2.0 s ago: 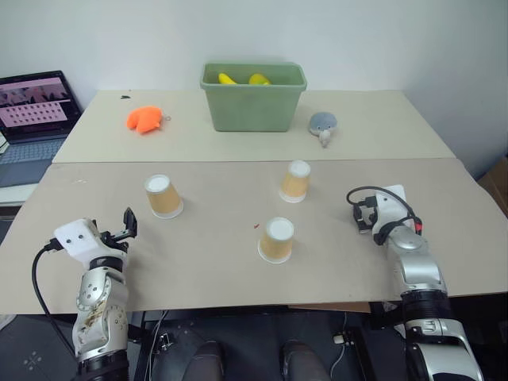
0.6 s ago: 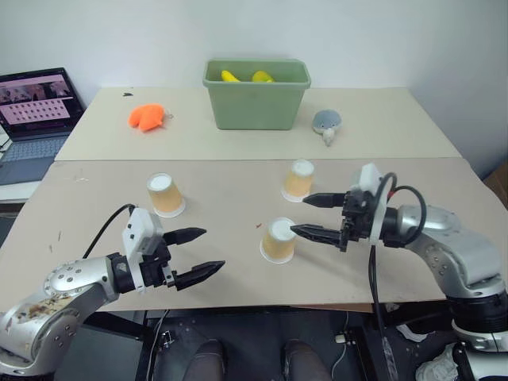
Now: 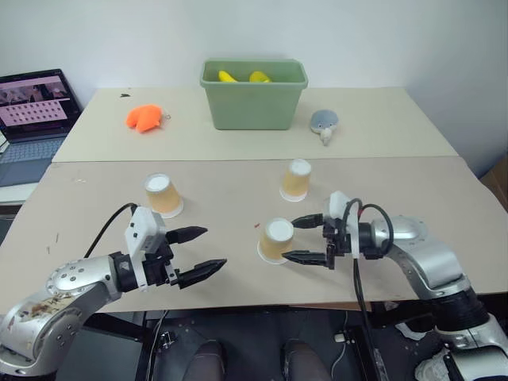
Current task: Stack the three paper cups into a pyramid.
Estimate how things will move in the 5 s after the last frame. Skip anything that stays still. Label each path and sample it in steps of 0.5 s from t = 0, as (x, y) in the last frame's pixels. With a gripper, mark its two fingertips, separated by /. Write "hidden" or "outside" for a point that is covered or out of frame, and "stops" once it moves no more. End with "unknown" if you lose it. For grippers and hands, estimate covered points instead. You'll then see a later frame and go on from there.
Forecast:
tan paper cup: (276, 240) (272, 237) (271, 234) (271, 232) (234, 179) (225, 193) (217, 206) stops
tan paper cup: (296, 181) (296, 181) (296, 181) (296, 181) (291, 180) stops
tan paper cup: (164, 196) (164, 196) (164, 196) (164, 196) (159, 197) (156, 197) (154, 198) (160, 197) stops
left gripper: (208, 229)/(228, 260) (209, 232)/(229, 263) (208, 232)/(228, 263) (206, 232)/(227, 263) (207, 233)/(228, 262) (199, 233)/(222, 261) (191, 233)/(217, 260) (194, 225)/(221, 252) (194, 224)/(221, 251) (194, 222)/(221, 249) (194, 220)/(221, 247)
right gripper: (291, 222)/(281, 255) (279, 212)/(271, 241) (276, 210)/(267, 236) (274, 209)/(265, 233) (239, 150)/(226, 176) (227, 166)/(215, 193) (215, 183)/(204, 210) (270, 162)/(255, 183) (289, 166)/(271, 183) (292, 163)/(273, 177) (294, 160)/(275, 171)

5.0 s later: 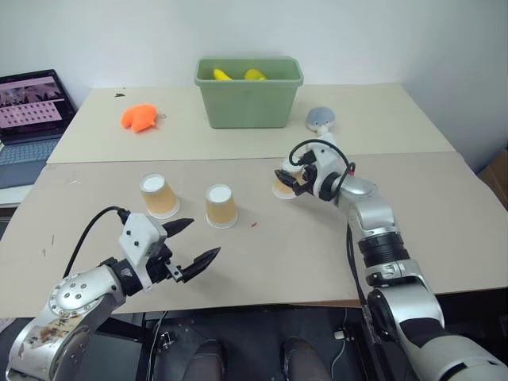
tan paper cup: (288, 179) (280, 186) (270, 196) (254, 209) (248, 210) (247, 206) (245, 206) (245, 206) stops
left gripper: (194, 220)/(221, 247) (193, 220)/(220, 247) (191, 219)/(218, 247) (190, 218)/(217, 246) (187, 217)/(216, 244) (187, 215)/(217, 243) (187, 217)/(217, 244) (175, 216)/(207, 239) (125, 212)/(166, 219) (129, 196)/(166, 206) (132, 186)/(167, 198)
right gripper: (294, 160)/(275, 171) (286, 166)/(268, 180) (275, 174)/(260, 192) (257, 185)/(246, 206) (250, 187)/(239, 209) (249, 184)/(238, 207) (248, 181)/(235, 208) (251, 167)/(239, 195) (267, 166)/(253, 192) (269, 185)/(258, 217) (260, 192)/(253, 228)

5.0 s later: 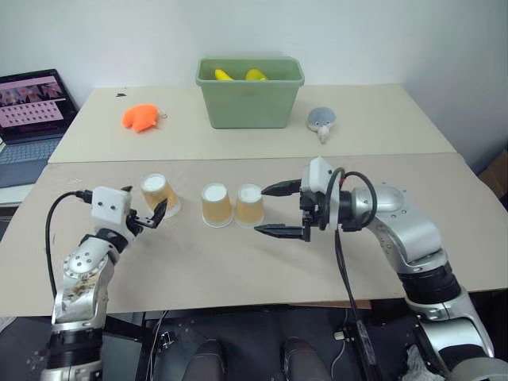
tan paper cup: (160, 196) (161, 195) (162, 194) (163, 193) (166, 190) (185, 134) (220, 144) (237, 161) (234, 171) stops
left gripper: (132, 186)/(167, 198) (137, 179)/(171, 189) (146, 174)/(179, 184) (148, 173)/(180, 181) (149, 170)/(177, 176) (169, 106)/(198, 120) (214, 113)/(233, 134) (237, 131)/(251, 155) (235, 141)/(248, 165) (232, 142)/(247, 175) (244, 134)/(252, 163)
right gripper: (260, 192)/(253, 228) (262, 191)/(255, 226) (263, 190)/(255, 226) (260, 193)/(253, 229) (260, 193)/(253, 229) (269, 187)/(258, 220) (287, 179)/(268, 207) (290, 181)/(271, 208) stops

